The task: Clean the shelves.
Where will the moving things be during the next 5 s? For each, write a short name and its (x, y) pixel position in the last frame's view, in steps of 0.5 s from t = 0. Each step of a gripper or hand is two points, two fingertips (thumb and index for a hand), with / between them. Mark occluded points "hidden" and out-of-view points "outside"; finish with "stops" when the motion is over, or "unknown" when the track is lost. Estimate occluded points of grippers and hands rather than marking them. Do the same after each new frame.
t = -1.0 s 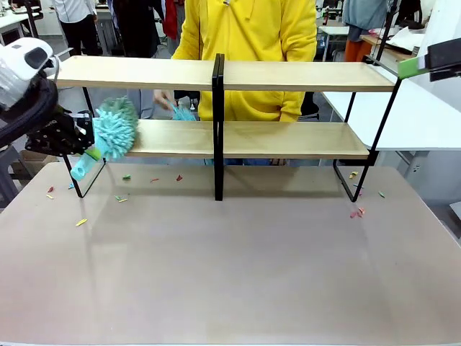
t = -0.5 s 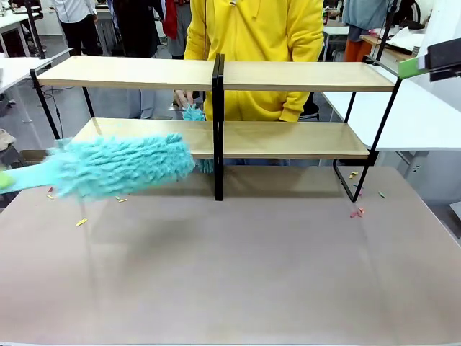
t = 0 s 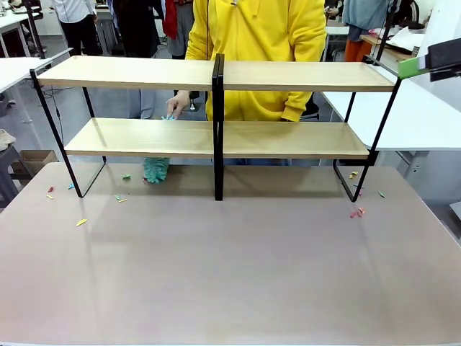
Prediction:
turquoise microfiber duster: hidden hidden hidden hidden hidden (36, 76) (53, 201) (73, 226) (86, 233) (92, 251) (94, 258)
turquoise microfiber duster: (160, 148) (140, 151) (119, 153) (123, 148) (171, 143) (199, 154) hidden hidden hidden hidden hidden
small red scrap: (145, 180) (118, 180) (101, 180) hidden (76, 175) stops
thin red scrap: (145, 182) (119, 182) (103, 182) hidden (76, 177) stops
small green scrap: (126, 177) hidden hidden hidden (80, 177) stops
hand on the left: (175, 118)/(169, 118) (161, 119)/(152, 119) (149, 119)/(139, 121) (153, 118)/(142, 119) (180, 121)/(170, 122) (199, 136)/(191, 140) (200, 156)/(193, 161) (201, 158)/(196, 165) (208, 155)/(203, 162) (216, 152)/(210, 159) (218, 151)/(212, 158)
hand on the right: (278, 145)/(281, 153) (278, 144)/(281, 152) (279, 143)/(282, 151) (278, 143)/(281, 151) (277, 144)/(280, 152) (277, 148)/(280, 156) (279, 158)/(283, 164) (280, 160)/(284, 165) (287, 159)/(290, 165) (294, 159)/(297, 165) (296, 159)/(299, 165)
robot's left gripper: outside outside outside outside outside outside outside outside outside outside (7, 127)/(14, 162)
robot's right gripper: (429, 77)/(401, 71) (429, 77)/(401, 71) (429, 77)/(401, 71) (429, 77)/(401, 71) (429, 77)/(401, 71) (403, 118)/(384, 103) (377, 176)/(366, 145) (367, 214)/(354, 181) (369, 205)/(355, 173) (370, 206)/(356, 173) (363, 175)/(362, 132)

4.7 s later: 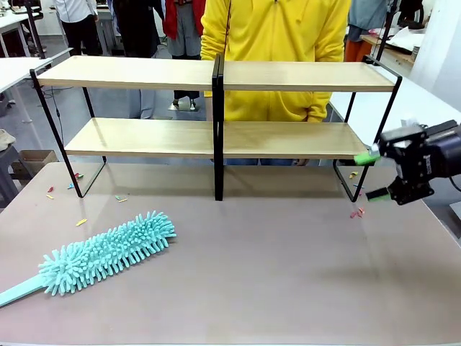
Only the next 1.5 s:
robot's left gripper: outside (1, 122)/(7, 155) outside outside
robot's right gripper: (367, 198)/(356, 163) (362, 179)/(359, 136) (362, 182)/(357, 141) (363, 183)/(358, 141)

